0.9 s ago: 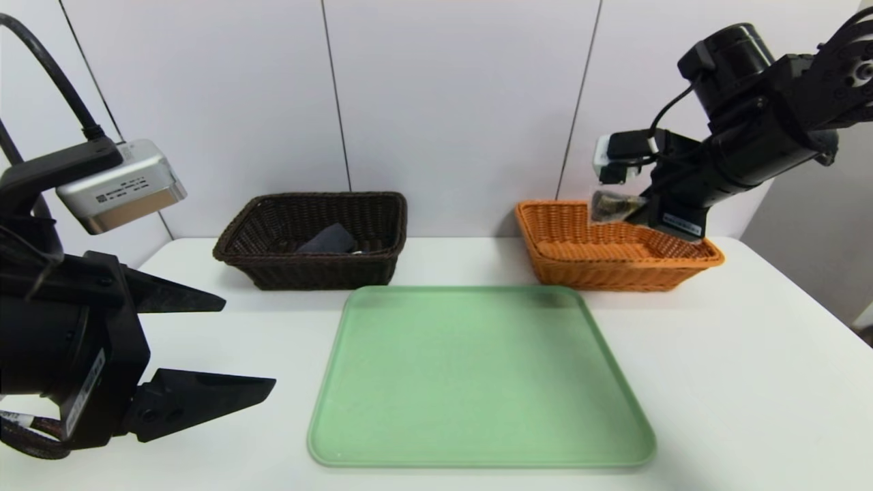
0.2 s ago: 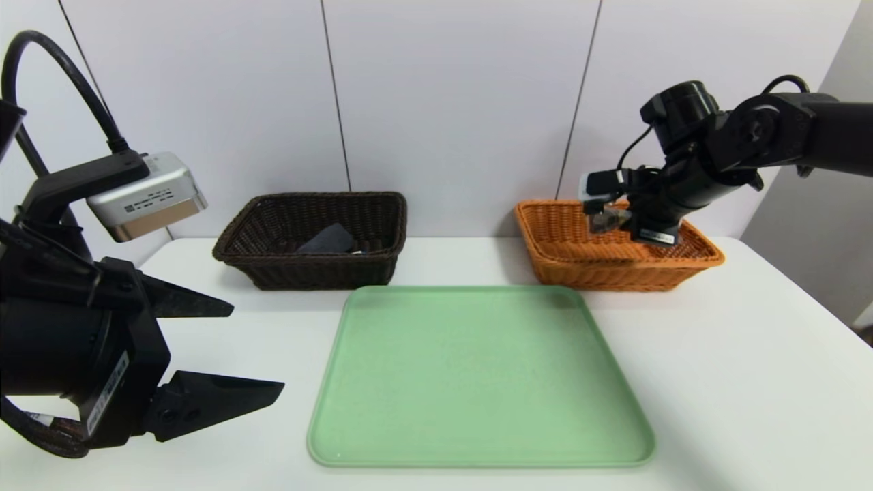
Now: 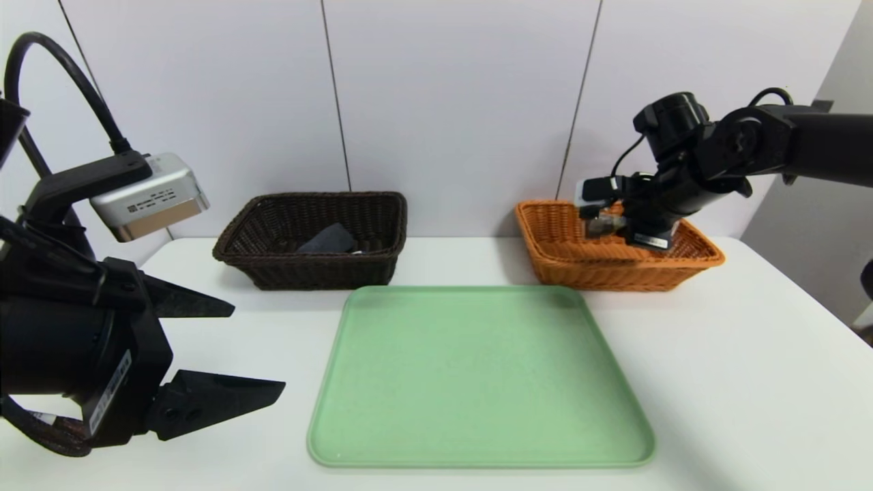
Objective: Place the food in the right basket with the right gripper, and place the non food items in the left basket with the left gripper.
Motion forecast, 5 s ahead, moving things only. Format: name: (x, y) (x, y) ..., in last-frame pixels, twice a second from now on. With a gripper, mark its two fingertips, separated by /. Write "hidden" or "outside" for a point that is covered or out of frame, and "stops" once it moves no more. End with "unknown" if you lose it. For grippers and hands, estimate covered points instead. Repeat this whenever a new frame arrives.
robot's left gripper: (229, 313)/(279, 384) (229, 312)/(279, 383) (222, 310)/(273, 380) (203, 293)/(260, 351) (127, 271)/(199, 323) outside/(69, 310) outside outside outside outside outside
robot's right gripper: (625, 234)/(626, 224) (626, 244)/(630, 207) (652, 219)/(674, 170) (724, 226)/(780, 178) (811, 260)/outside outside outside outside outside outside outside

